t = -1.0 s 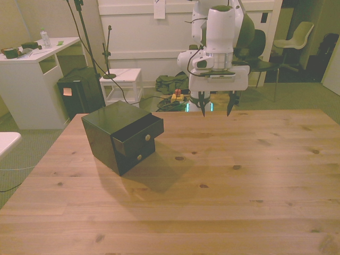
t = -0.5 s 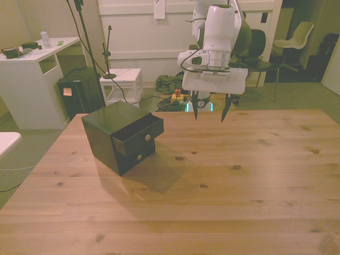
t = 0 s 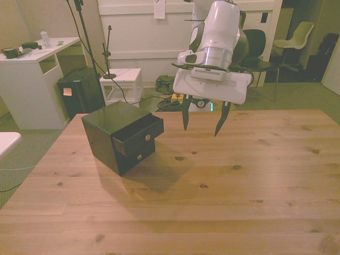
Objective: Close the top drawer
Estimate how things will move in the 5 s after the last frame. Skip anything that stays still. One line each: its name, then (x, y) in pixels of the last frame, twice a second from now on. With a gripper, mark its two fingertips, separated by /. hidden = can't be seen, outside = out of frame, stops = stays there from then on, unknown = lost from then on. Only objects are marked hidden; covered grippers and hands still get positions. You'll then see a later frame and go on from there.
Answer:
black top drawer with round knob: (131, 131) (131, 131) (131, 131) (131, 131) (131, 131) (131, 131) (131, 131) (130, 132) (128, 131) (127, 129) (124, 127)
gripper: (189, 127)/(216, 133) (162, 126)/(188, 134) (151, 126)/(175, 135) (149, 126)/(172, 135) (146, 127)/(155, 131) (147, 133)/(149, 134) (150, 136)/(150, 136) (150, 134)/(150, 134) (147, 131)/(147, 131) (149, 129)/(149, 129) (150, 126)/(150, 126)

